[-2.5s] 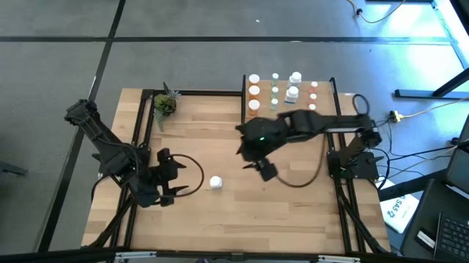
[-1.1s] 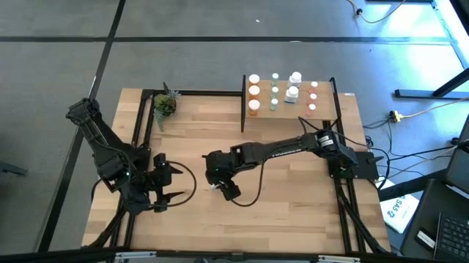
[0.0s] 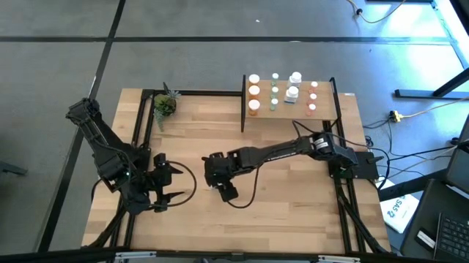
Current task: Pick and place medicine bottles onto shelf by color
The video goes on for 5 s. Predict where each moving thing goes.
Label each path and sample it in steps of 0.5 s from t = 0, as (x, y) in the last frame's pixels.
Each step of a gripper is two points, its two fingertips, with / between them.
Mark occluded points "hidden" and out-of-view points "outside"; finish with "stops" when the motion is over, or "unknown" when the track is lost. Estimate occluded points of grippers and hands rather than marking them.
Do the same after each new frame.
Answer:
white medicine bottle: (215, 183) hidden hidden hidden hidden (254, 160) (274, 140) (286, 127) (289, 120) (289, 114) (290, 107)
robot's left gripper: (183, 174)/(184, 192) (183, 174)/(184, 192) (183, 174)/(184, 192) (183, 173)/(185, 191) (183, 173)/(184, 191) (183, 173)/(185, 191) (184, 170)/(186, 189) (187, 157)/(192, 175) (189, 145)/(196, 162) stops
robot's right gripper: (216, 188)/(212, 177) (217, 188)/(214, 179) (218, 188)/(215, 179) (224, 188)/(220, 180) (235, 182)/(231, 173) (252, 169)/(250, 159) (275, 143)/(275, 132) (288, 131)/(291, 122) (286, 119)/(289, 110) (288, 114)/(290, 105) (289, 111)/(291, 102)

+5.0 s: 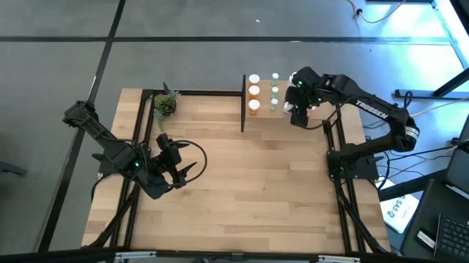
robot's left gripper: (190, 145)/(197, 162) (190, 146)/(197, 163) (190, 146)/(197, 163) (190, 146)/(197, 163) (190, 148)/(196, 164) (190, 148)/(196, 164) (190, 148)/(196, 164) (190, 148)/(196, 165) (190, 151)/(196, 168) (190, 147)/(195, 159) (177, 139)/(178, 142)
robot's right gripper: (289, 111)/(291, 102) (287, 112)/(289, 103) (288, 111)/(289, 102) (288, 111)/(289, 102) (289, 109)/(291, 99) (289, 109)/(291, 100) (288, 111)/(290, 100) (288, 107)/(291, 95) (290, 104)/(293, 92) (308, 113)/(309, 108) (321, 137)/(321, 136)

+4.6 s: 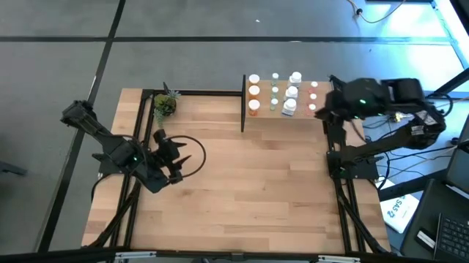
robot's left gripper: (187, 145)/(192, 156) (174, 137)/(175, 139) (166, 150)/(166, 150) (158, 171)/(158, 171) (171, 177)/(171, 177) (179, 173)/(179, 173) (181, 171)/(181, 171) stops
robot's right gripper: (313, 116)/(314, 114) (320, 140)/(320, 140) (316, 153)/(316, 153) (311, 172)/(311, 171) (301, 181)/(301, 181) (298, 183)/(298, 183) (298, 179)/(298, 179) stops

